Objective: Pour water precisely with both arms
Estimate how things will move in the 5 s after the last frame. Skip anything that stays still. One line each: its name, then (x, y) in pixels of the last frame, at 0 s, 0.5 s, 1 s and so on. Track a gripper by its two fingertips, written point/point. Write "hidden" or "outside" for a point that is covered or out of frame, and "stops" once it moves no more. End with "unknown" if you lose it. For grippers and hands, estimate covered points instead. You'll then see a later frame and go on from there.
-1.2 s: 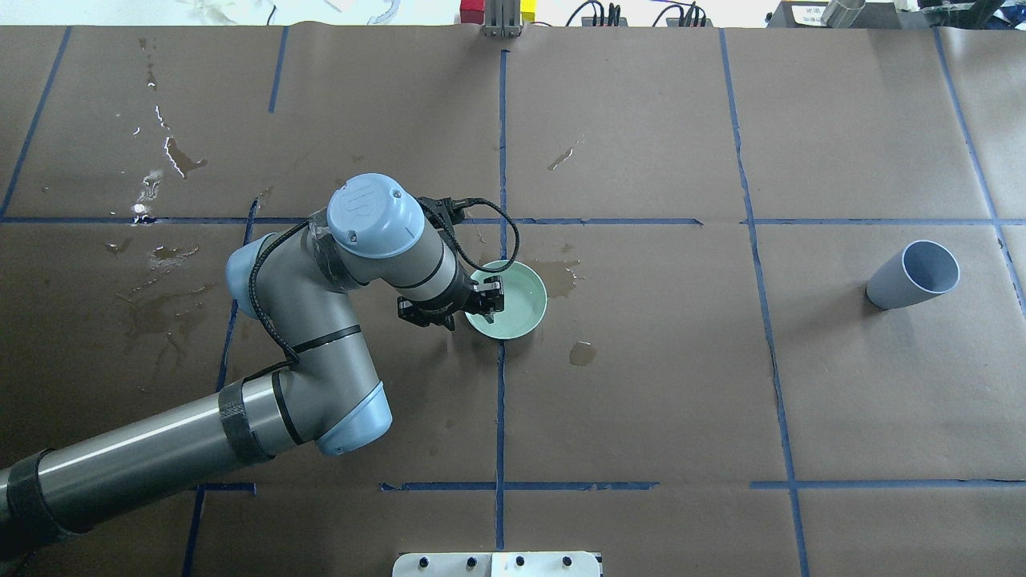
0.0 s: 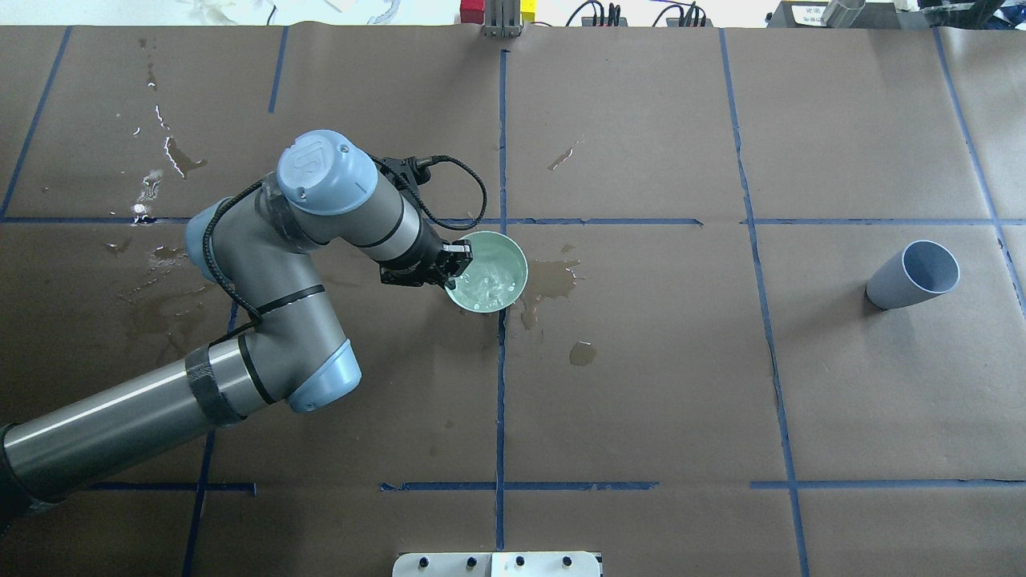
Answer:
light green bowl: (486, 271) (411, 268) (322, 274) (240, 276) (159, 279) (99, 283) (93, 290) (93, 293) stops
robot's left gripper: (446, 286)/(448, 286) (380, 282)/(381, 281) (287, 282)/(289, 282) (176, 276)/(177, 276) (88, 273)/(89, 274) (69, 284)/(70, 284) (63, 292)/(64, 292) (57, 297)/(61, 297) (40, 292)/(68, 293) outside/(20, 229) outside

